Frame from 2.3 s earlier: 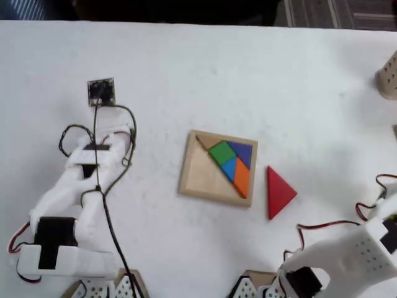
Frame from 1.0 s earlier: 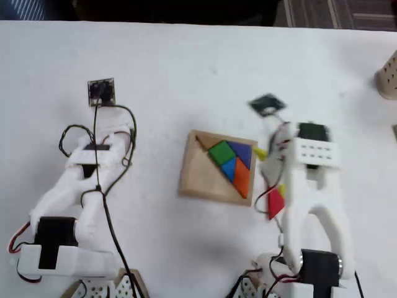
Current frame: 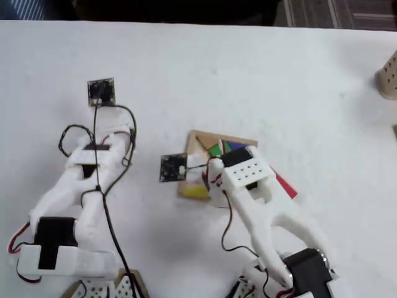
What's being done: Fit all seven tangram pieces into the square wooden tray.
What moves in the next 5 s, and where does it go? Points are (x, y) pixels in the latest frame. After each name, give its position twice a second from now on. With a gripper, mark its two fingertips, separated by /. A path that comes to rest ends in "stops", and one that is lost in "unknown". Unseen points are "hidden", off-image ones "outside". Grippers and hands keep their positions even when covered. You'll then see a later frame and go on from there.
yellow triangle: (211, 186) (213, 180) (215, 176) (215, 175) (215, 175) (216, 174) (216, 174) (215, 175) (216, 175) (215, 179) (213, 186)
left gripper: (112, 152)/(118, 152) (112, 152)/(118, 152) (112, 152)/(118, 152) (112, 152)/(118, 152) (112, 152)/(118, 152) (113, 152)/(119, 152) (148, 144)/(155, 145) (201, 141)/(208, 143) (214, 156)/(220, 158) (218, 164)/(224, 167) (214, 169)/(220, 172)
right gripper: (216, 198)/(215, 172) (217, 193)/(217, 166) (217, 189)/(218, 161) (222, 191)/(226, 162) (249, 193)/(262, 172) (268, 198)/(286, 187) (278, 200)/(297, 197) stops

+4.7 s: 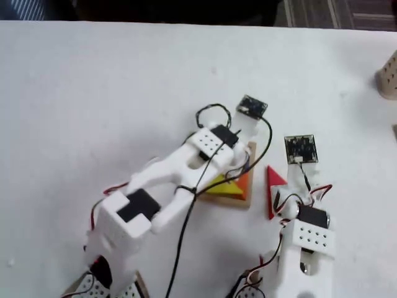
left gripper: (217, 166)/(223, 169) (212, 171)/(218, 174) (213, 169)/(219, 172) (216, 167)/(221, 170) (219, 166)/(224, 169) (221, 165)/(227, 168) (187, 159)/(193, 161) (160, 155)/(166, 157) (146, 156)/(153, 157) stops
right gripper: (280, 200)/(298, 198) (280, 200)/(298, 198) (280, 200)/(298, 198) (280, 200)/(298, 198) (280, 200)/(298, 198) (280, 200)/(298, 198) (277, 200)/(295, 196) (260, 193)/(279, 189) (225, 175)/(242, 172) (223, 172)/(240, 169) (226, 172)/(243, 169)

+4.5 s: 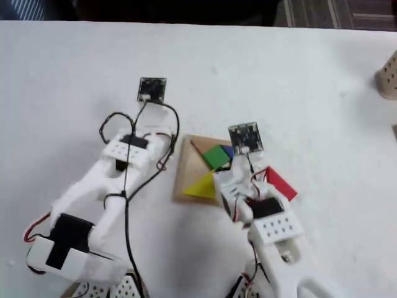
right gripper: (223, 172)/(240, 169) (226, 172)/(243, 169) (230, 172)/(247, 169) (233, 171)/(250, 169) (226, 173)/(243, 169) (222, 176)/(238, 171) (225, 175)/(242, 170) (227, 176)/(243, 172) (225, 177)/(242, 173) (231, 172)/(248, 169) (243, 174)/(260, 173)

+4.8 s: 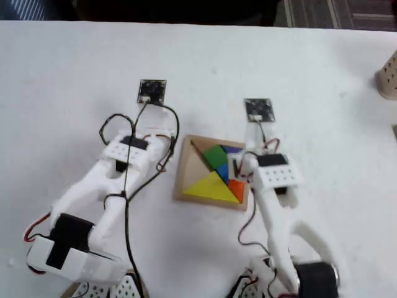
red triangle: hidden hidden hidden (279, 192) (279, 192) (279, 193) (279, 193) (279, 194) (280, 197) (283, 217) (283, 217)
right gripper: (238, 173)/(254, 171) (252, 176)/(269, 176) (266, 179)/(284, 182) (277, 182)/(295, 185) (277, 181)/(295, 184) (278, 180)/(295, 184) (277, 181)/(295, 185) (278, 181)/(295, 185) (280, 186)/(297, 189) (282, 206)/(299, 210) (283, 205)/(299, 209)

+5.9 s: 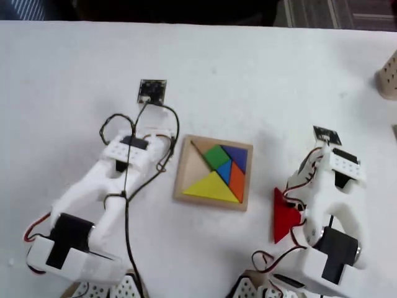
red triangle: (285, 216) (284, 215) (283, 214) (282, 214) (279, 187) (277, 181) stops
left gripper: (146, 157)/(153, 158) (146, 157)/(153, 158) (146, 157)/(153, 158) (146, 157)/(153, 158) (146, 157)/(153, 158) (143, 154)/(149, 155) (138, 151)/(144, 152) stops
right gripper: (292, 205)/(308, 210) (288, 214)/(306, 216) (285, 223)/(305, 221) (281, 232)/(303, 227) (294, 195)/(311, 197) (297, 179)/(313, 182) (285, 176)/(303, 178) (271, 177)/(295, 178) (266, 177)/(293, 178) (265, 180)/(292, 180) (263, 183)/(292, 181)

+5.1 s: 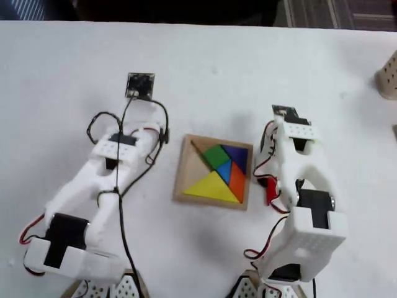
red triangle: (277, 179) (279, 178) (277, 176) (278, 175) (278, 175) (281, 180) (283, 193) (282, 203) stops
right gripper: (263, 184)/(292, 181) (266, 172)/(292, 173) (266, 174)/(292, 172) (267, 173)/(292, 172) (269, 173)/(292, 173) (274, 172)/(295, 173) (282, 173)/(300, 176) (293, 174)/(309, 179) (303, 175)/(319, 181) (283, 188)/(303, 192) (269, 200)/(292, 204)

